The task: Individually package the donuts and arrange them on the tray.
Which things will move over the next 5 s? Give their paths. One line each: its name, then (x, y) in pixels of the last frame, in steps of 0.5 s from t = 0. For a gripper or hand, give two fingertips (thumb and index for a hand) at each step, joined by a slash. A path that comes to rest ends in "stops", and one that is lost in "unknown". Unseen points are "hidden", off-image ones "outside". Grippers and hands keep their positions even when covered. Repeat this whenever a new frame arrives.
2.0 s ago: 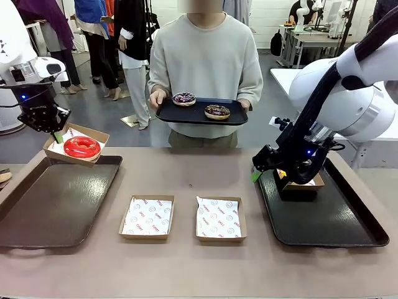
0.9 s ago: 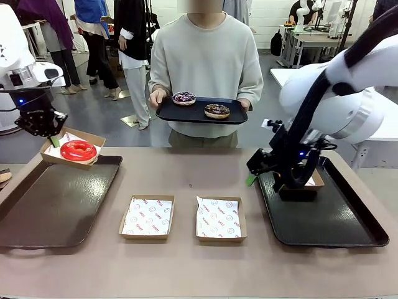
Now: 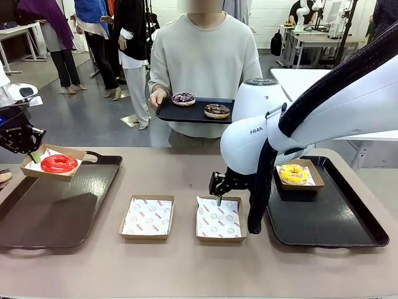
red glazed donut: (59, 164) (59, 163) (61, 165) (63, 167) (66, 169) (69, 170) (72, 171) (73, 174) stops
paper-lined cardboard box: (53, 163) (53, 160) (56, 162) (58, 164) (62, 166) (65, 168) (67, 169) (68, 172) stops
paper-lined cardboard box: (220, 219) (220, 219) (220, 219) (220, 219) (220, 219) (220, 219) (220, 219) (220, 219) (221, 219) (221, 219) (218, 205)
robot's left gripper: (36, 162)/(35, 162) (36, 160)/(35, 160) (37, 161)/(37, 161) (39, 162)/(39, 162) (43, 162)/(42, 162) (48, 166)/(47, 166) (49, 167)/(48, 167) (59, 165)/(40, 167) (63, 163)/(37, 166) (63, 163)/(36, 165) (65, 154)/(38, 161)
robot's right gripper: (249, 205)/(219, 204) (250, 204)/(219, 204) (260, 208)/(229, 204) (261, 214)/(230, 210) (260, 221)/(229, 217) (258, 222)/(227, 218) (258, 222)/(228, 217) (246, 223)/(238, 222) (245, 223)/(239, 222) (242, 222)/(241, 222) (240, 213)/(240, 213)

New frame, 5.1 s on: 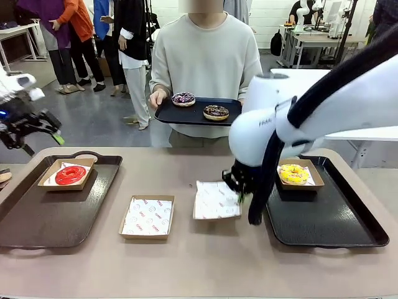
paper-lined cardboard box: (217, 201) (216, 163) (212, 148) (211, 145) (209, 143) (209, 143) (209, 144) (210, 145) (209, 145) (210, 144) (224, 144)
chocolate sprinkle donut: (216, 113) (216, 112) (214, 112) (212, 111) (210, 112) (206, 108) (206, 140) (208, 144) (208, 144) (208, 144) (220, 144)
white-drizzled dark donut: (183, 99) (183, 99) (182, 100) (181, 99) (181, 100) (181, 99) (182, 102) (180, 103) (174, 105) (171, 106) (170, 105)
small black serving tray: (201, 111) (200, 111) (200, 111) (198, 111) (198, 112) (198, 111) (201, 113) (201, 115) (193, 116) (190, 116) (188, 116)
hand on the left: (159, 104)/(156, 110) (159, 103)/(156, 109) (157, 102)/(153, 112) (189, 105)/(195, 107) (203, 110)/(217, 108) (198, 108)/(216, 105) (200, 136)/(215, 136) (216, 129)/(214, 137) (165, 117)/(164, 125) (144, 112)/(143, 120) (143, 110)/(142, 118)
hand on the right: (243, 106)/(243, 112) outside outside outside outside outside outside outside outside outside (228, 108)/(230, 115)
robot's left gripper: (62, 147)/(35, 157) (6, 123)/outside outside outside outside outside outside outside outside outside outside
robot's right gripper: (240, 205)/(239, 205) (239, 165)/(239, 165) (233, 147)/(233, 147) (230, 142)/(230, 142) (231, 142)/(230, 142) (230, 142)/(230, 142) (230, 142)/(230, 142) (230, 142)/(230, 142) (230, 142)/(230, 142) (230, 142)/(230, 142) (246, 139)/(246, 139)

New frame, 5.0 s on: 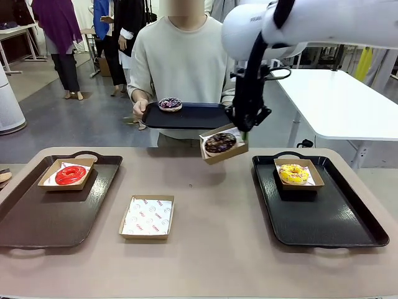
paper-lined cardboard box: (224, 144) (270, 168) (287, 185) (288, 187) (290, 190) (290, 190) (290, 190) (290, 192) (300, 198) (305, 206) (307, 214)
chocolate sprinkle donut: (220, 144) (265, 169) (281, 186) (283, 189) (284, 191) (284, 191) (284, 191) (284, 194) (294, 200) (299, 208) (300, 216)
white-drizzled dark donut: (170, 105) (177, 103) (183, 102) (185, 102) (186, 101) (187, 101) (186, 101) stops
small black serving tray: (188, 116) (195, 113) (201, 113) (203, 113) (204, 113) (205, 112) (204, 113) stops
hand on the left: (143, 110)/(142, 118) (150, 108)/(149, 115) (156, 108)/(155, 115) (158, 107)/(157, 114) (159, 107)/(158, 114) (159, 107)/(159, 114) (159, 107)/(158, 114) (158, 108)/(157, 114) stops
hand on the right: (228, 108)/(230, 115) (238, 108)/(239, 114) (244, 108)/(246, 114) stops
robot's left gripper: outside (24, 121)/(5, 147) (69, 134)/(43, 149) (100, 159)/(71, 165) (122, 181)/(91, 183) (136, 188)/(105, 189) (135, 188)/(104, 189) (137, 189)/(106, 190) (143, 196)/(112, 195) (144, 199)/(113, 198) (146, 201)/(115, 200)
robot's right gripper: (246, 139)/(246, 139) (290, 162)/(290, 162) (308, 181)/(307, 181) (312, 188)/(312, 188) (311, 188)/(311, 188) (311, 188)/(311, 188) (311, 188)/(311, 188) (311, 190)/(311, 190) (319, 196)/(319, 196) (329, 206)/(329, 206) (327, 214)/(327, 214)

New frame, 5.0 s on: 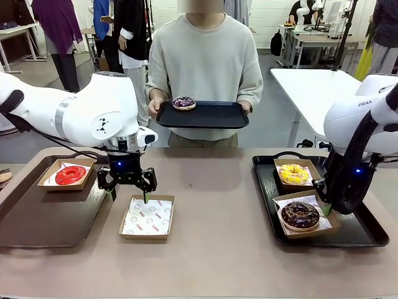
paper-lined cardboard box: (147, 217) (147, 217) (147, 217) (147, 217) (147, 217) (148, 217) (150, 217) (153, 215) (159, 184) (168, 148) (173, 141)
hand on the left: (157, 110)/(156, 116) (157, 109)/(156, 116) (157, 108)/(157, 115) (158, 108)/(157, 115) (158, 108)/(157, 115) (158, 108)/(157, 114) (158, 107)/(157, 114) (158, 107)/(157, 114) (157, 106)/(156, 113) (159, 102)/(156, 111) (162, 98)/(164, 103)
robot's left gripper: (146, 201)/(115, 200) (148, 206)/(118, 204) (144, 209)/(115, 208) (144, 209)/(114, 208) (134, 212)/(125, 212) (134, 214)/(130, 214) (133, 215)/(133, 215) (133, 213)/(133, 213) (140, 178)/(140, 178) (149, 137)/(149, 137) (156, 134)/(156, 134)
robot's right gripper: (327, 214)/(327, 214) (325, 212)/(324, 212) (324, 212)/(324, 212) (324, 212)/(323, 212) (334, 214)/(312, 211) (339, 213)/(309, 208) (340, 213)/(308, 207) (336, 209)/(305, 201) (361, 178)/(344, 154) outside outside

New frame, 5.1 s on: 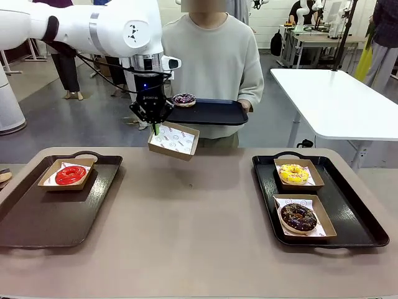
paper-lined cardboard box: (173, 141) (175, 139) (176, 139) (176, 139) (176, 140) (175, 141) (154, 143) (128, 145) (106, 152) (89, 169) (72, 186)
white-drizzled dark donut: (183, 100) (183, 102) (184, 104) (184, 105) (182, 121) (180, 137) (159, 142) (135, 144) (114, 152) (98, 168) (82, 184)
small black serving tray: (201, 112) (202, 113) (202, 116) (201, 116) (201, 115) (202, 115) (198, 115) (192, 116) (196, 115) (216, 111) (236, 107)
hand on the left: (163, 97)/(165, 102) (177, 102)/(194, 101) (177, 105)/(195, 104) (176, 106)/(196, 104) (172, 118)/(197, 117) (168, 130)/(199, 131) (160, 125)/(181, 127) (152, 116)/(158, 120) (156, 110)/(153, 115) (176, 108)/(174, 114) (197, 105)/(196, 112)
hand on the right: (244, 108)/(246, 113) (244, 109)/(246, 114) (244, 110)/(246, 115) (244, 110)/(245, 116) (243, 109)/(245, 115) (243, 108)/(245, 114) (239, 109)/(241, 114) (234, 110)/(236, 115) (234, 108)/(236, 113) (241, 102)/(245, 106) (249, 96)/(253, 99)
robot's left gripper: (156, 133)/(156, 133) (158, 132)/(158, 132) (158, 132)/(158, 132) (158, 132)/(158, 132) (158, 132)/(158, 132) (158, 132)/(158, 132) (158, 132)/(158, 132) (135, 128)/(135, 128) (74, 152)/(74, 152) (45, 184)/(44, 184) (42, 189)/(42, 189)

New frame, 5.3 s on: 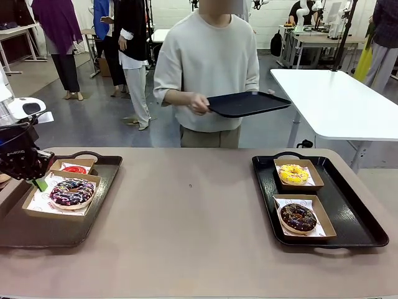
paper-lined cardboard box: (62, 196) (58, 199) (54, 203) (50, 207) (54, 211) (58, 215) stops
white-drizzled dark donut: (72, 194) (68, 198) (63, 202) (59, 206) (62, 209) (65, 212) stops
small black serving tray: (248, 104) (269, 102) (290, 101) (312, 99) (322, 104) (333, 108) (338, 111) stops
hand on the left: (209, 104)/(209, 111) (245, 107)/(243, 113) (281, 110)/(278, 115) (317, 113)/(312, 116) (326, 114)/(327, 119) (335, 114)/(342, 121) (341, 118)/(351, 126) stops
hand on the right: (253, 93)/(257, 95) (266, 90)/(268, 93) (280, 87)/(278, 91) (293, 83)/(288, 89) (301, 89)/(302, 92) (308, 95)/(317, 95) (316, 98)/(323, 95) (319, 99)/(326, 96) stops
robot's left gripper: (42, 189)/(42, 189) (38, 187)/(37, 187) (23, 193)/(23, 193) (30, 199)/(30, 199) (39, 204)/(38, 204) (44, 204)/(35, 204) (50, 198)/(24, 200) (54, 195)/(22, 199) (44, 155)/(24, 171) outside outside

